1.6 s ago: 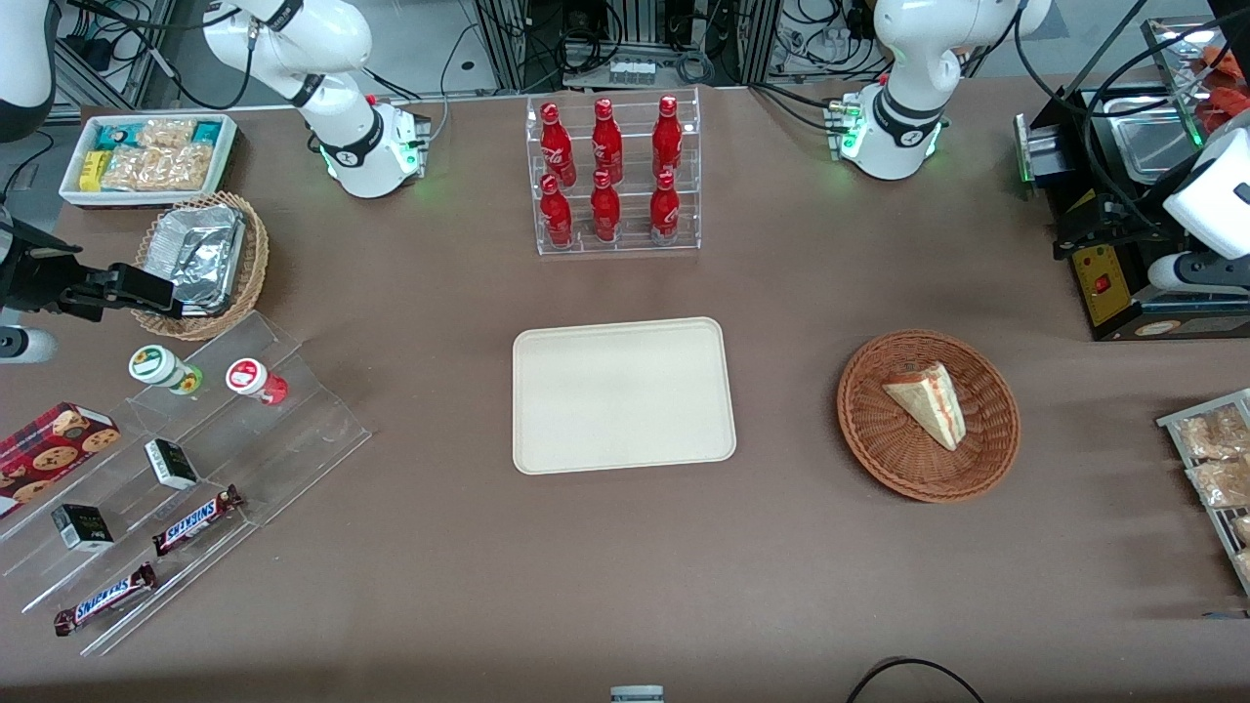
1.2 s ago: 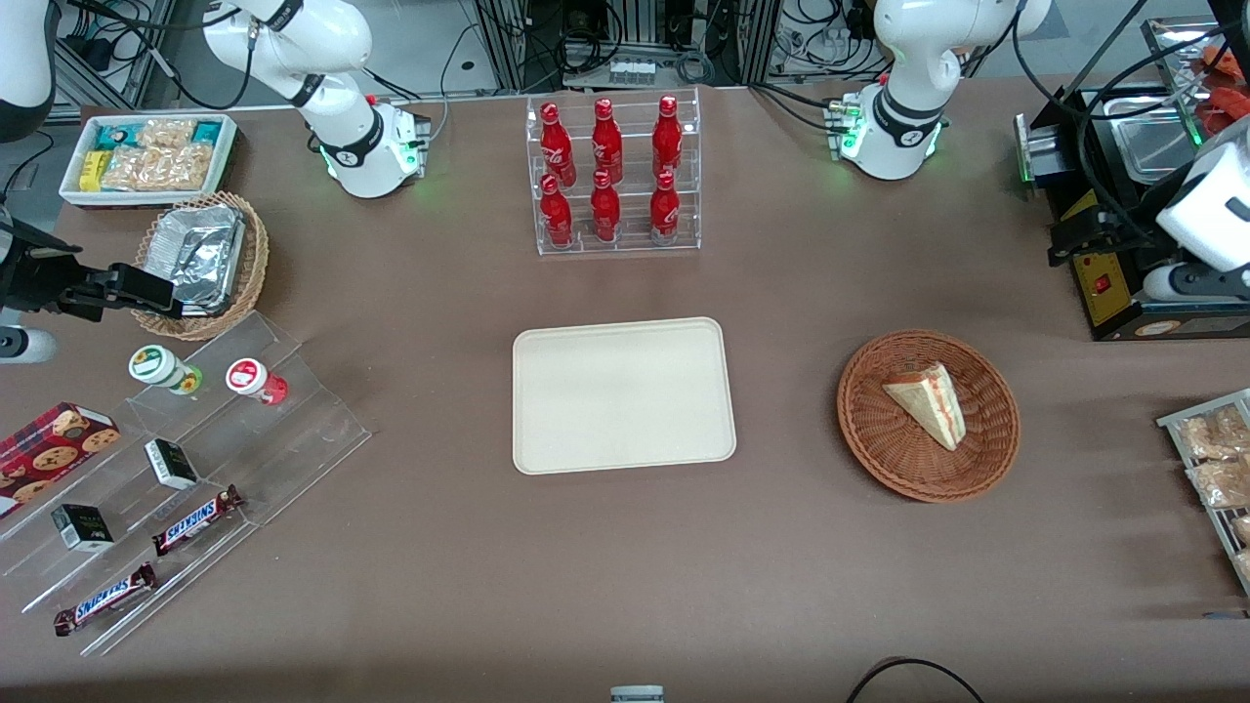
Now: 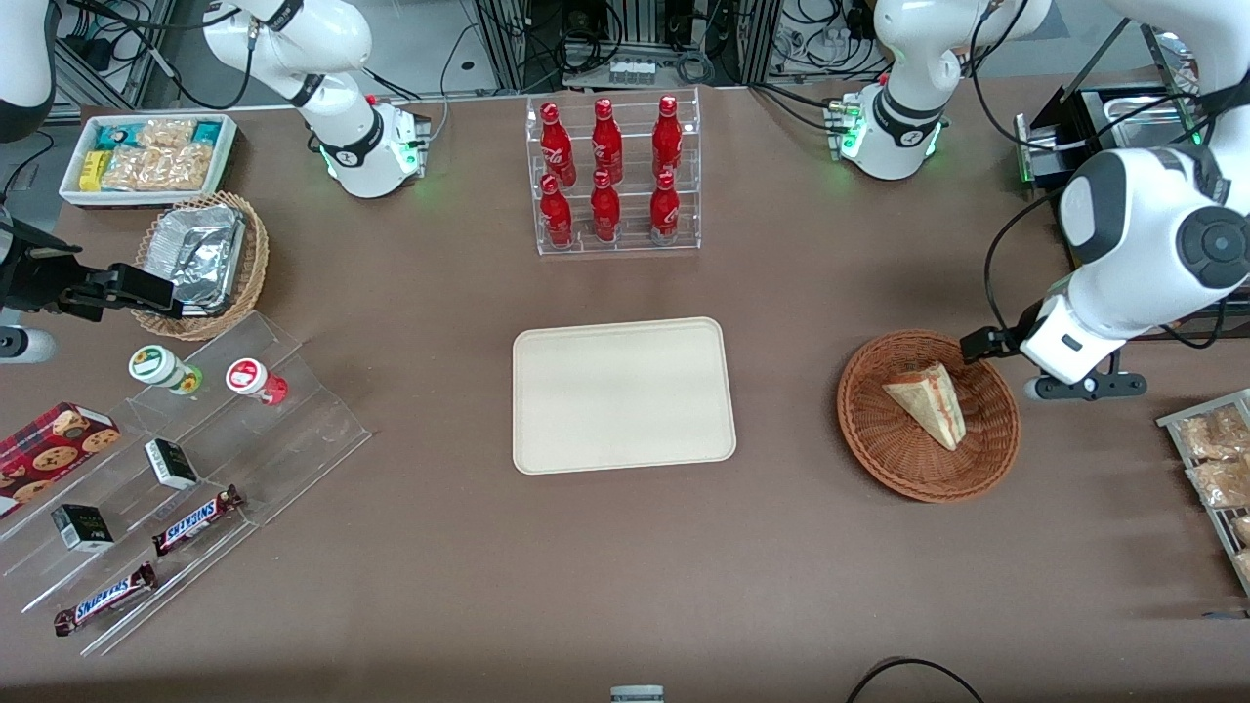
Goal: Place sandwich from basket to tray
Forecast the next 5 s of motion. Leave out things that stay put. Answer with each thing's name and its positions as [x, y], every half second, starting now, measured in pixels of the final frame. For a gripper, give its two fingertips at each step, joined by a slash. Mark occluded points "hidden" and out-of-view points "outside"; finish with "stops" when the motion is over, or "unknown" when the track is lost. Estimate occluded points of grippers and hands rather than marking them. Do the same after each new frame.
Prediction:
wrapped triangular sandwich: [930, 402] [930, 402] [930, 402] [930, 402] [930, 402] [930, 401] [930, 395] [920, 385] [863, 387] [765, 390] [689, 393]
gripper: [968, 358]/[1029, 355] [955, 382]/[1007, 363] [936, 400]/[976, 367] [924, 402]/[965, 370] [916, 403]/[955, 372] [911, 401]/[945, 374] [923, 383]/[936, 373] [922, 370]/[929, 365] [862, 362]/[871, 359] [753, 358]/[763, 356] [681, 363]/[690, 363]

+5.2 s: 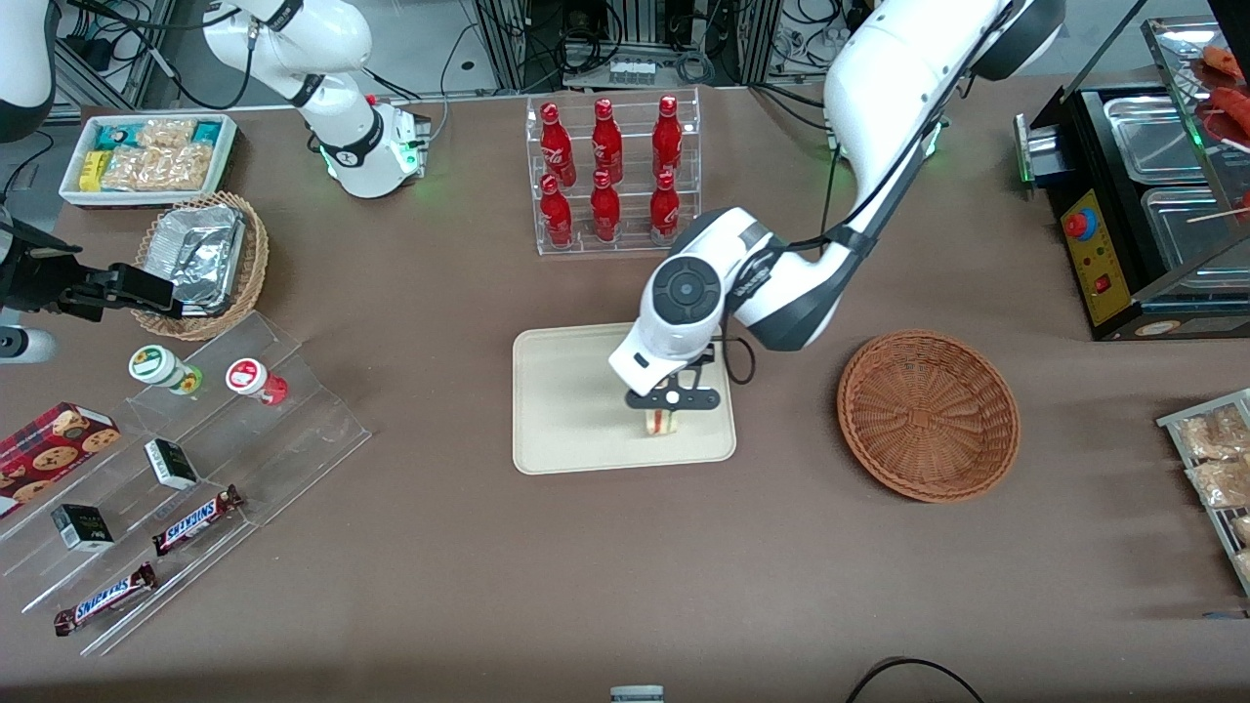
wrapped triangular sandwich: [658, 394] [638, 398] [627, 395] stops
gripper: [659, 366]/[668, 366] [635, 373]/[644, 373] [623, 372]/[631, 371] [621, 373]/[629, 373] [622, 375]/[631, 374] [606, 377]/[648, 373] [591, 380]/[645, 374] [589, 382]/[647, 376] [662, 404]/[725, 396] [791, 403]/[858, 402] [884, 385]/[953, 382]

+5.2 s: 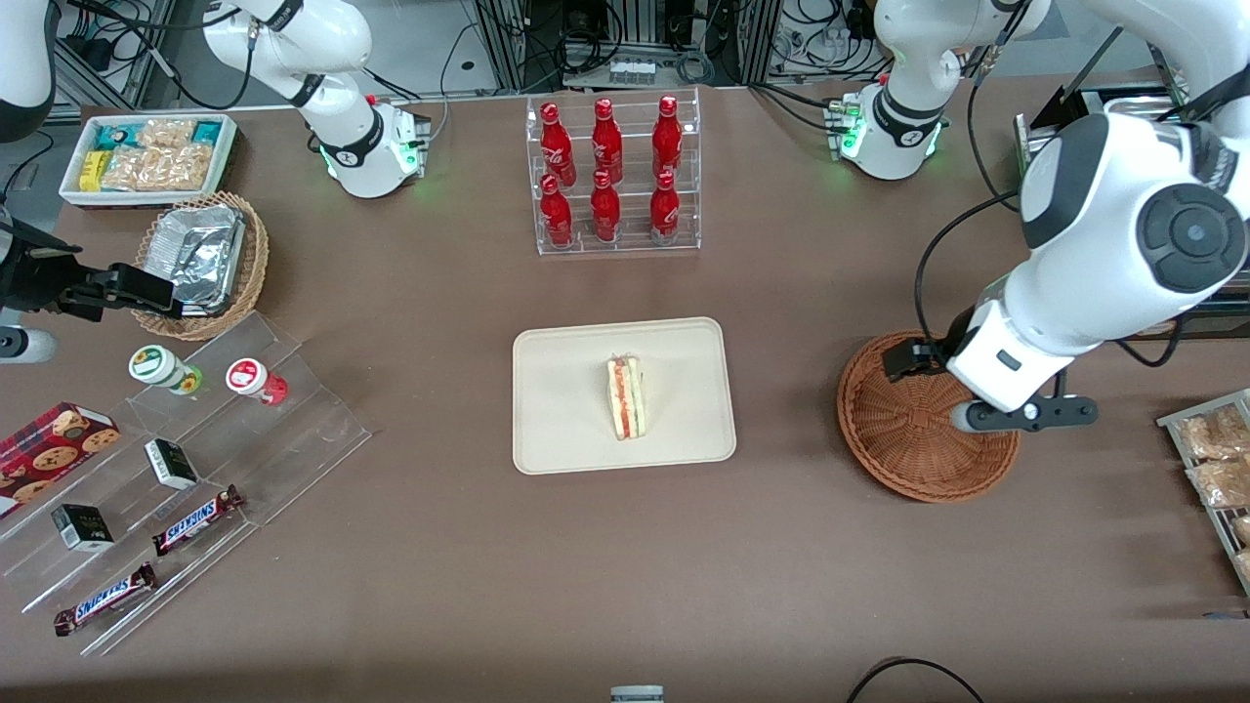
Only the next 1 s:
gripper: [894, 375]/[964, 371] [963, 342]/[1035, 336] [1015, 285]/[1094, 277]

